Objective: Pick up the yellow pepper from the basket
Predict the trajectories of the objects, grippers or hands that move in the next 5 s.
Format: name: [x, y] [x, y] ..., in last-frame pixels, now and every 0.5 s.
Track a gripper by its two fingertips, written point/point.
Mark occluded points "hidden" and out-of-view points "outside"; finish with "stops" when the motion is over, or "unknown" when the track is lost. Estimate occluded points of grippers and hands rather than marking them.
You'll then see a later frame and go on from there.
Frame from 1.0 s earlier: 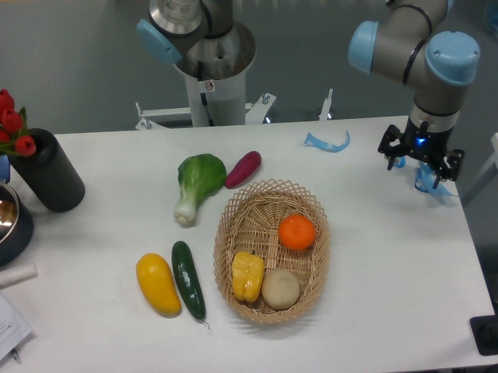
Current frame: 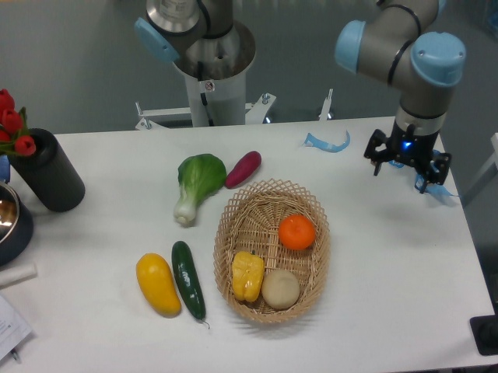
yellow bell pepper: [247, 276] [247, 276] [247, 276] [247, 276] [247, 276] [247, 276] [247, 276] [246, 276] [249, 273] [286, 258] [342, 225]
gripper: [422, 189]/[380, 173] [381, 215]/[335, 204] [329, 256]/[282, 251] [286, 269]/[241, 260] [282, 280]/[238, 271] [276, 292]/[234, 282] [267, 291]/[225, 280] [255, 291]/[236, 286] [247, 287]/[245, 287] [285, 274]/[282, 273] [341, 240]/[336, 238]

